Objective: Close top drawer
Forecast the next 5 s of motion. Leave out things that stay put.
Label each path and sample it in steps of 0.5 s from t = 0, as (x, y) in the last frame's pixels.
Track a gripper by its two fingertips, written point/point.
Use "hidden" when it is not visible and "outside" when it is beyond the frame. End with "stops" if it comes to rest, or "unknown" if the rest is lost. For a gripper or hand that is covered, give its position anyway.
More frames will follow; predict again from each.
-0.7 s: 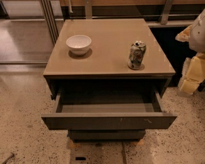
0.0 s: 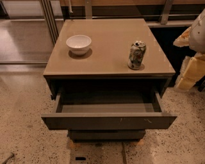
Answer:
robot gripper with yellowish fingers: (174, 43)/(175, 45) (166, 62)/(167, 65) (159, 82)/(159, 84) (154, 96)/(154, 99) (153, 102)/(154, 105) (149, 121)/(149, 125) (144, 131)/(145, 134) (140, 128)/(141, 131) (136, 125)/(136, 128) (132, 122)/(132, 125) (131, 117)/(131, 121)

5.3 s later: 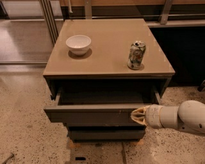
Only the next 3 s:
grey top drawer: (108, 100) (108, 95) (108, 90) (108, 88) (108, 87) stops
robot gripper with yellowish fingers: (131, 114)/(131, 117) (133, 107)/(133, 110) (134, 101)/(134, 104) (134, 98)/(134, 101) (135, 98)/(135, 101) (136, 99)/(136, 102) (137, 100)/(137, 103)

